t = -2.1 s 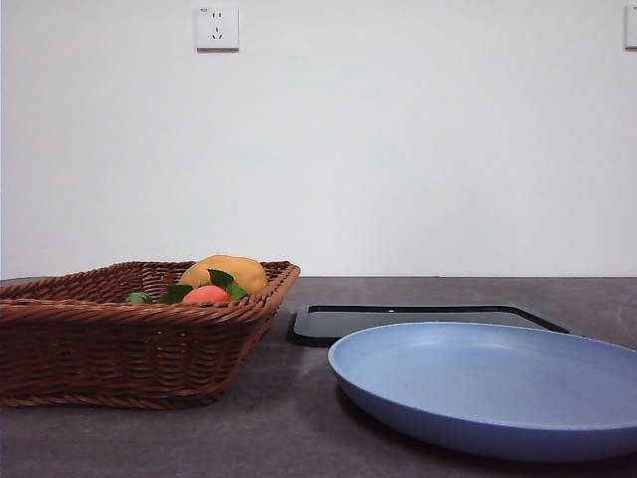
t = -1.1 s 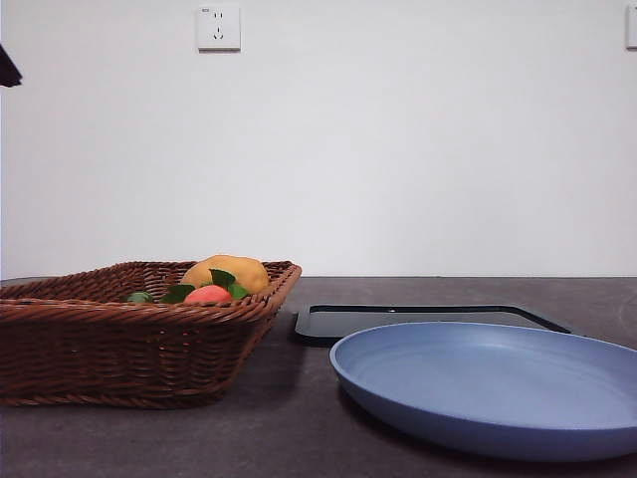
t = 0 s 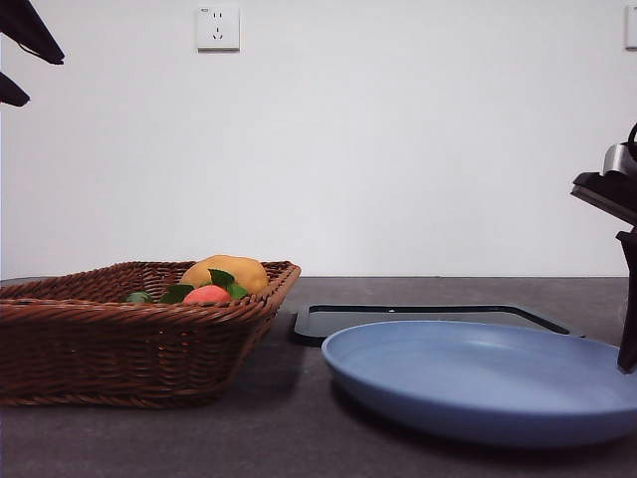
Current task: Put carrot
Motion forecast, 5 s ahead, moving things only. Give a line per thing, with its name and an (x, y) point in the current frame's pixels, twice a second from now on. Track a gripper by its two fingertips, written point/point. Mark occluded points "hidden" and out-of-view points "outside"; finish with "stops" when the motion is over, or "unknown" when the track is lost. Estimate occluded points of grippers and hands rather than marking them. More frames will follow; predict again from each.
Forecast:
blue plate: (499, 381) (529, 268) (534, 245) (535, 240) (535, 240) (533, 243) (525, 255) (514, 270) (522, 335) (430, 291) (421, 310)
toy carrot with green leaves: (187, 314) (187, 314) (187, 314) (187, 314) (189, 315) (233, 249) (388, 114) (455, 234) (484, 310) (416, 277) (410, 295)
left gripper: (29, 101)/(63, 61) (121, 156)/(174, 120) (158, 286)/(211, 269) (177, 319)/(219, 310) (180, 324)/(212, 317) (211, 249)/(246, 249) (361, 111)/(406, 96) (425, 195)/(470, 190) (414, 132)/(462, 108) (378, 33)/(423, 0) (381, 30)/(425, 0)
right gripper: (625, 371)/(635, 383) outside outside outside outside outside outside outside outside (519, 276)/(528, 274) (506, 298)/(519, 300)

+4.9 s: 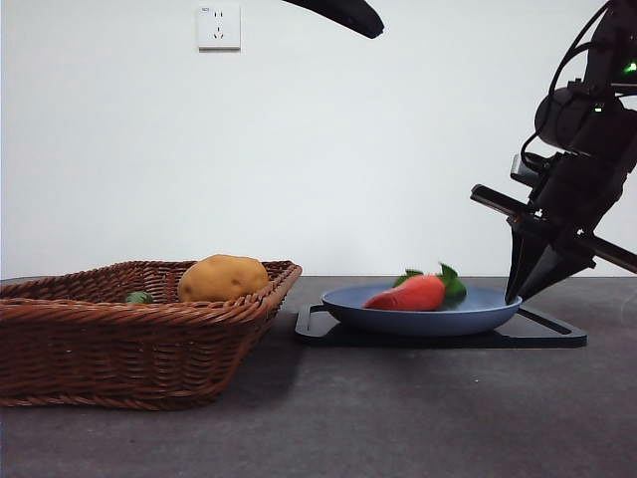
left gripper: (378, 33)/(423, 0) (390, 20)/(434, 0) outside (246, 3)/(288, 0) outside (56, 33)/(88, 0) (49, 34)/(81, 0) outside outside outside outside
right gripper: (508, 303)/(517, 302) (499, 276)/(530, 290) (562, 113)/(571, 110) (557, 49)/(564, 51) (563, 19)/(568, 22) (569, 65)/(573, 73) (568, 74)/(573, 83) stops

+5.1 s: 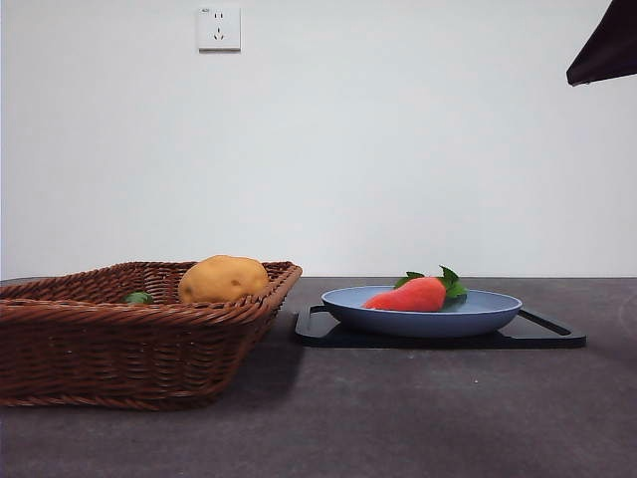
right gripper: (567, 75)/(572, 85) (568, 74)/(573, 84) (585, 44)/(589, 54) outside outside outside outside outside outside outside outside

